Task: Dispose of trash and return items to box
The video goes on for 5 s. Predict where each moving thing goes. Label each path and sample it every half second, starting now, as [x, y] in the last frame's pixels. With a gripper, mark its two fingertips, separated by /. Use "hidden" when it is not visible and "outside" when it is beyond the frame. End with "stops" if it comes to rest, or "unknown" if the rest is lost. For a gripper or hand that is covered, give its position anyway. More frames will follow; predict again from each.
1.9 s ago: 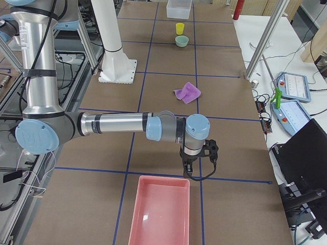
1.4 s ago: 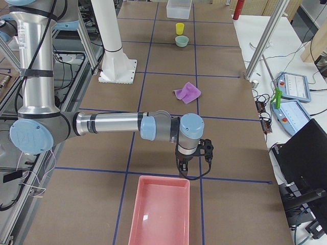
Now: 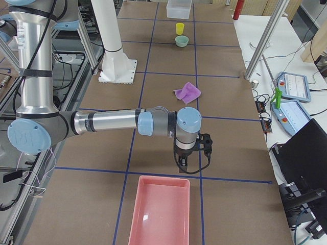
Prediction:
yellow cup: [180, 29] [180, 29] [180, 29] [180, 29] [180, 29] [180, 29] [180, 26] [181, 18] [182, 10] [183, 5] hidden
robot's left gripper: outside outside outside [180, 3]/[181, 7] [180, 13]/[180, 17] [180, 19]/[180, 23] [178, 22]/[179, 25] [178, 24]/[178, 24] [179, 14]/[179, 14] outside outside
robot's right gripper: [181, 152]/[182, 170] [181, 150]/[182, 169] [182, 148]/[183, 166] [181, 148]/[182, 166] [181, 148]/[182, 166] [181, 148]/[182, 166] [181, 148]/[182, 166] [181, 147]/[182, 165] [181, 146]/[183, 164] [184, 138]/[187, 155] [186, 117]/[188, 131]

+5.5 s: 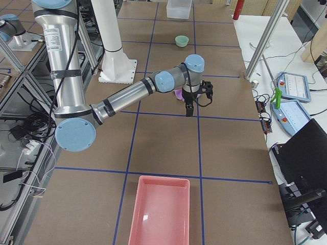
robot's left gripper: outside outside [173, 2]/[173, 2] [172, 4]/[172, 4] [171, 4]/[171, 4] [171, 4]/[171, 5] [170, 5]/[170, 5] [169, 4]/[169, 5] [171, 1]/[171, 5] outside outside
robot's right gripper: [186, 102]/[188, 116] [185, 97]/[187, 110] [185, 96]/[186, 108] [185, 95]/[186, 107] [184, 95]/[186, 107] [184, 95]/[186, 107] [185, 94]/[186, 106] [185, 93]/[186, 105] [185, 92]/[186, 104] [185, 92]/[187, 102] [185, 88]/[186, 99]

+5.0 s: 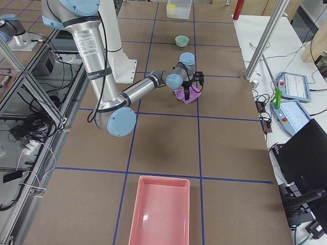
purple cloth: [188, 93] [188, 93] [188, 93] [188, 93] [189, 95] [189, 98] [189, 103] [180, 137] [171, 171] [165, 198] [163, 208]
robot's left gripper: outside outside outside outside outside outside outside/[196, 1] [195, 5]/[198, 9] [196, 6]/[199, 10] [197, 8]/[200, 12] [197, 13]/[200, 17]
robot's right gripper: [185, 88]/[186, 99] [186, 82]/[187, 92] [185, 81]/[185, 91] [186, 87]/[186, 91] [192, 83]/[192, 84] [196, 79]/[196, 79] [187, 95]/[187, 96] [179, 118]/[179, 119] [174, 161]/[174, 162] [165, 194]/[165, 195] [163, 201]/[163, 203]

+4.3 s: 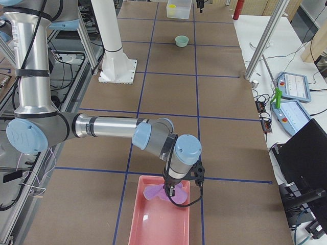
mint green bowl: [182, 41] [182, 41] [182, 41] [182, 41] [182, 41] [182, 41] [182, 40] [183, 34] [186, 23] [189, 10] hidden
purple cloth: [166, 193] [163, 207] [164, 209] stops
robot's left gripper: [197, 6]/[199, 10] [198, 11]/[200, 15] [196, 16]/[199, 20] [194, 21]/[196, 25] [186, 27]/[187, 31] [181, 33]/[182, 38] [179, 35]/[180, 38] [178, 34]/[178, 34] [184, 18]/[184, 18] outside outside
robot's right gripper: [166, 186]/[166, 187] [163, 201]/[163, 202] [165, 195]/[166, 207] [178, 184]/[180, 206] [192, 161]/[193, 183] [197, 136]/[197, 155] [197, 114]/[196, 131] [194, 104]/[195, 120] [192, 90]/[193, 105] [189, 88]/[190, 101] [189, 89]/[189, 101]

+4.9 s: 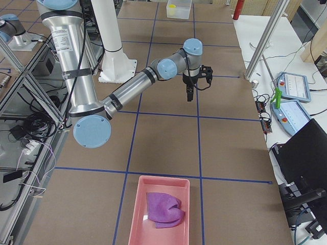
mint green bowl: hidden hidden hidden hidden [182, 1] [182, 3] [181, 5] stops
robot's left gripper: outside outside outside outside outside outside [178, 1]/[178, 1] outside/[179, 1] outside outside outside
robot's right gripper: [189, 88]/[189, 101] [188, 90]/[189, 102] [189, 90]/[189, 102] [189, 90]/[189, 102] [189, 91]/[189, 103] [189, 91]/[189, 104] [188, 91]/[189, 104] [189, 91]/[189, 103] [189, 91]/[189, 103] [189, 93]/[189, 105] [190, 99]/[190, 112]

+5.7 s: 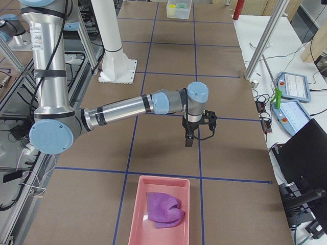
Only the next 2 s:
robot's right gripper: [187, 131]/[187, 146] [184, 156]/[183, 174] [184, 158]/[183, 176] stops

